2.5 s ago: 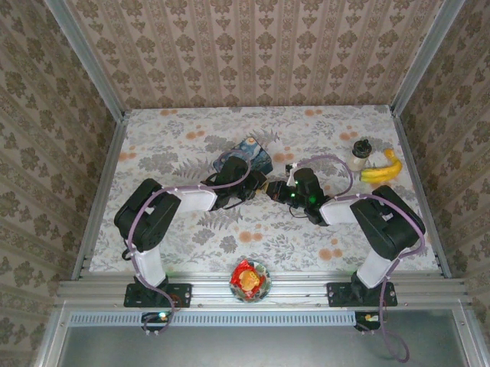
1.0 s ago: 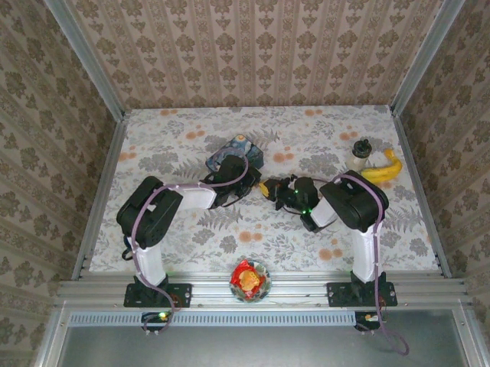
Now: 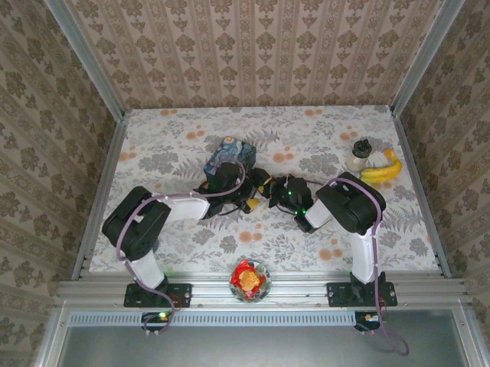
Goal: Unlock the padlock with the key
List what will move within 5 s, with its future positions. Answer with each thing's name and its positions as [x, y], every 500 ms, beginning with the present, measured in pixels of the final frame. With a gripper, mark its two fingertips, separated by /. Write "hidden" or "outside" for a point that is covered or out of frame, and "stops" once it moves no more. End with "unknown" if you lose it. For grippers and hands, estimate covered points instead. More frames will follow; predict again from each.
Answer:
small black padlock: hidden hidden [253, 174] [253, 174] [254, 178] [258, 181] [258, 183] [257, 184] [256, 184] hidden hidden
small silver key: hidden hidden [256, 180] [256, 180] [259, 184] [262, 188] [262, 190] [261, 191] [261, 191] hidden hidden
robot's left gripper: [259, 200]/[270, 179] [234, 178]/[251, 163] [195, 168]/[222, 161] [193, 174]/[219, 172] [200, 188]/[227, 189] [214, 196]/[240, 201] [212, 182]/[239, 185] [198, 167]/[225, 166] [200, 167]/[226, 166] [204, 172]/[229, 171] [205, 174]/[230, 173]
robot's right gripper: [257, 180]/[257, 180] [258, 179]/[258, 180] [258, 179]/[258, 180] [258, 180]/[258, 180] [259, 181]/[259, 182] [265, 187]/[265, 188] [263, 184]/[263, 190] [268, 189]/[270, 200] [270, 173]/[284, 176] [262, 189]/[275, 185] [254, 191]/[267, 186]

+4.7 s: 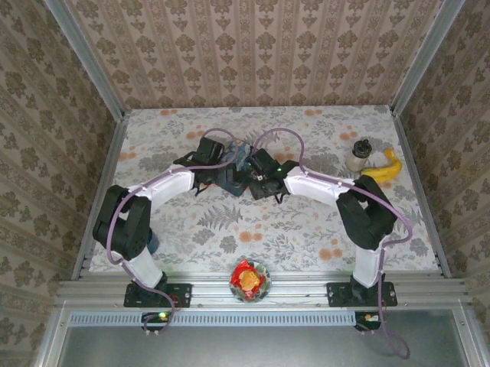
robot's left gripper: [204, 174]/[230, 173] [205, 174]/[231, 173] [206, 173]/[231, 172] [206, 173]/[231, 172] [208, 174]/[233, 173] [209, 174]/[234, 172] [209, 174]/[234, 172] [209, 175]/[234, 173] [210, 164]/[236, 162] [219, 148]/[244, 146] [235, 150]/[253, 148]
robot's right gripper: [258, 190]/[270, 185] [256, 191]/[268, 186] [258, 188]/[262, 187] [260, 187]/[263, 187] [255, 188]/[256, 188] [254, 185]/[254, 185] [257, 178]/[257, 179] [255, 173]/[256, 173] [256, 173]/[257, 174] [256, 182]/[256, 182] [268, 184]/[268, 184]

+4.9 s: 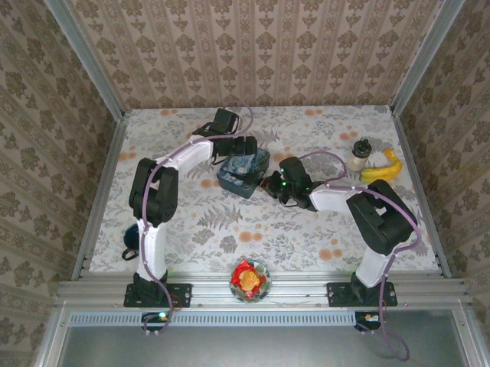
blue Starry Night tin box: [243, 171] [248, 171] [248, 171] [249, 170] [252, 169] [248, 164] [245, 160] stops
small black padlock: [261, 180] hidden hidden hidden hidden hidden hidden hidden hidden hidden [296, 189]
robot's left gripper: [233, 149]/[253, 148] [236, 154]/[253, 153] [235, 155]/[253, 154] [235, 150]/[253, 149] [245, 144]/[261, 142] [251, 141]/[267, 139] [255, 142]/[271, 139] [237, 126]/[257, 122] [188, 155]/[212, 150] [157, 190]/[182, 182] [153, 189]/[177, 180]
robot's right gripper: [263, 185]/[264, 186] [271, 174]/[271, 174] [274, 176]/[274, 176] [278, 181]/[278, 181] [267, 196]/[267, 196] [247, 191]/[247, 191] [242, 186]/[242, 186] [250, 187]/[251, 187] [291, 182]/[291, 182] [297, 195]/[298, 196] [295, 191]/[303, 193]

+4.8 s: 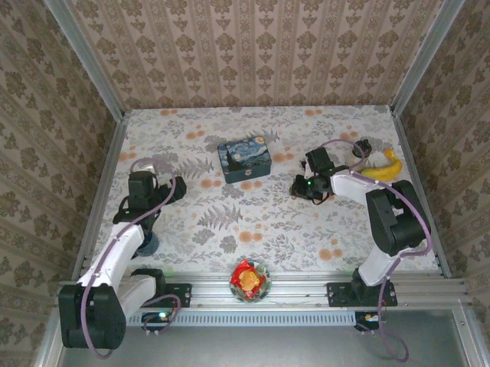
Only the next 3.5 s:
robot's left gripper: [154, 191]/[179, 182] [148, 182]/[174, 174] [145, 183]/[172, 179] [144, 180]/[171, 178] [148, 180]/[174, 180] [153, 171]/[178, 173] stops
robot's right gripper: [294, 193]/[296, 193] [301, 186]/[312, 189] [328, 176]/[357, 181] [347, 184]/[377, 191] [350, 178]/[380, 186] [348, 178]/[376, 184] [336, 175]/[363, 179] [326, 167]/[351, 166]

